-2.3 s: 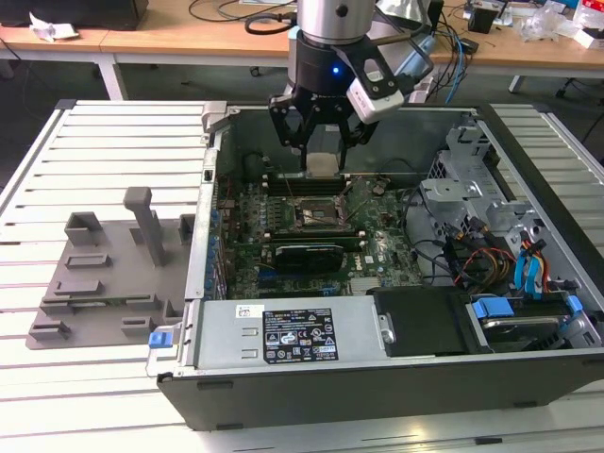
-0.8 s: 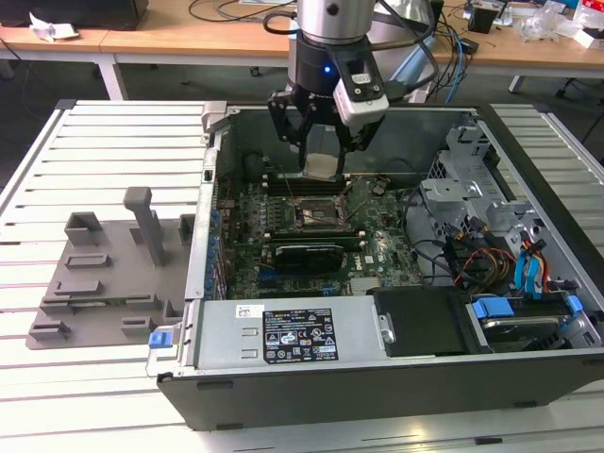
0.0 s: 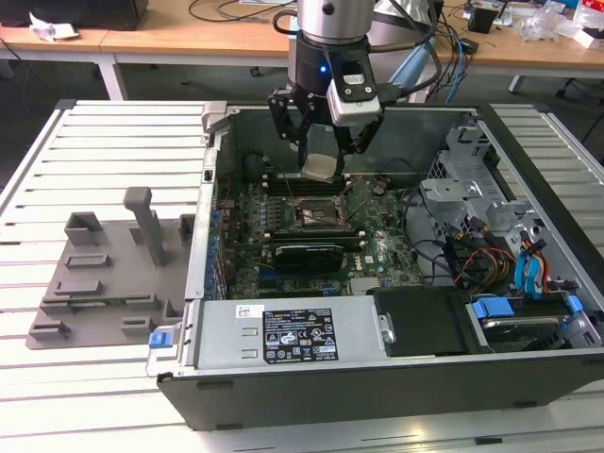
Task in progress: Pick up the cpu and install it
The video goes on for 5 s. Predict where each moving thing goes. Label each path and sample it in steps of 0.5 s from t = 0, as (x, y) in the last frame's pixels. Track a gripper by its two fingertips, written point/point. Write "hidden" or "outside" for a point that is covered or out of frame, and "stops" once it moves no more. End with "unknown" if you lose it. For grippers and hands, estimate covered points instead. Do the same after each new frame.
gripper: (335, 175)/(305, 169) (335, 176)/(305, 168) (334, 177)/(305, 168) (333, 178)/(305, 167) (332, 179)/(305, 167) (331, 180)/(305, 167) (330, 181)/(305, 166) (329, 181)/(306, 166) stops

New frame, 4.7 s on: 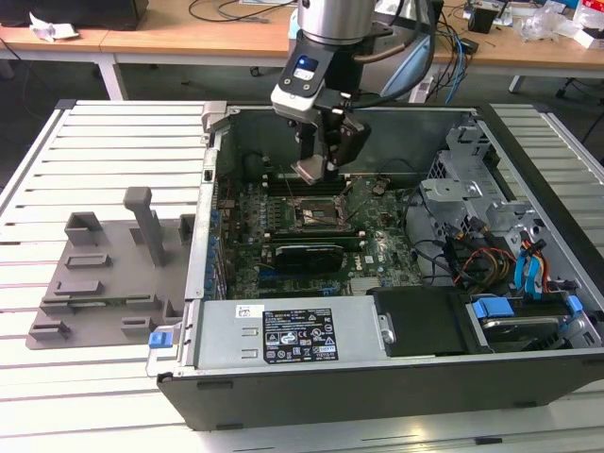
gripper: (325, 183)/(307, 165) (324, 183)/(307, 164) (323, 183)/(307, 164) (321, 183)/(308, 164) (320, 184)/(308, 164) (319, 184)/(309, 164) (318, 184)/(309, 163) (317, 184)/(310, 163) stops

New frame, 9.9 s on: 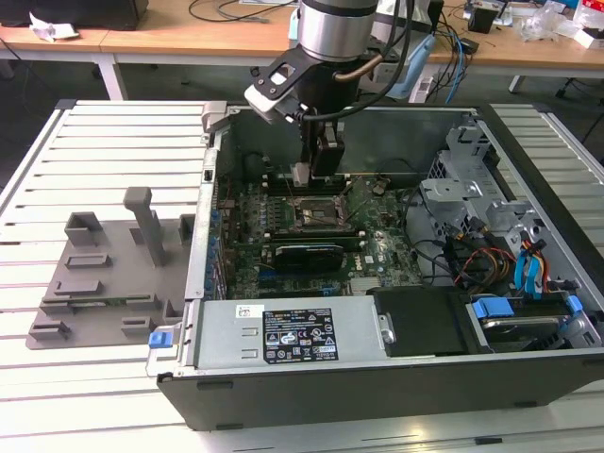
silver square CPU: (308, 175) (308, 176) (308, 179) (308, 184) (308, 186) (308, 188) (310, 189) (313, 190) (313, 194) stops
gripper: (314, 190)/(308, 169) (314, 192)/(308, 171) (313, 193)/(308, 172) (313, 199)/(307, 178) (313, 200)/(307, 179) (313, 203)/(307, 182) (314, 202)/(308, 182) (319, 203)/(313, 183) (318, 208)/(313, 188) stops

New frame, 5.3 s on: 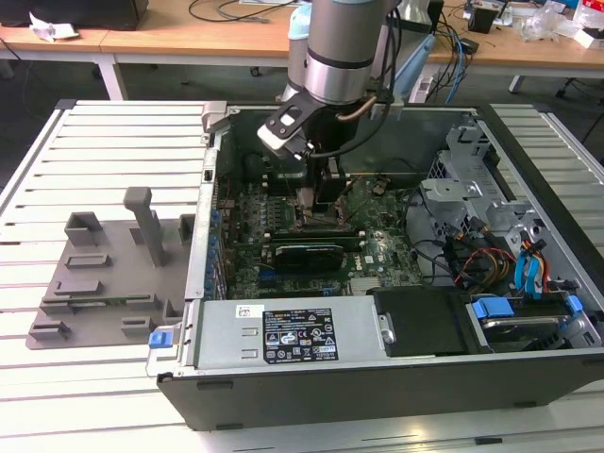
silver square CPU: (313, 199) (314, 200) (316, 201) (317, 206) stops
gripper: (318, 212)/(312, 192) (319, 211)/(313, 192) (320, 213)/(316, 194) (321, 219)/(318, 200) (320, 222)/(317, 203) (320, 224)/(317, 205) (321, 225)/(317, 206) (321, 226)/(317, 204) (322, 220)/(318, 198) (321, 204)/(320, 196) (321, 191)/(321, 190)

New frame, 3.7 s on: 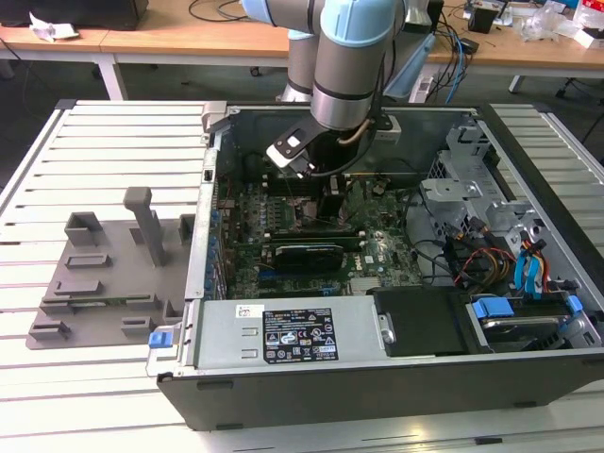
gripper: (321, 225)/(317, 203) (321, 214)/(318, 197) (321, 197)/(321, 197) (322, 188)/(322, 188) (322, 183)/(322, 182) (323, 178)/(323, 177) (323, 174)/(323, 174) (324, 168)/(324, 167) stops

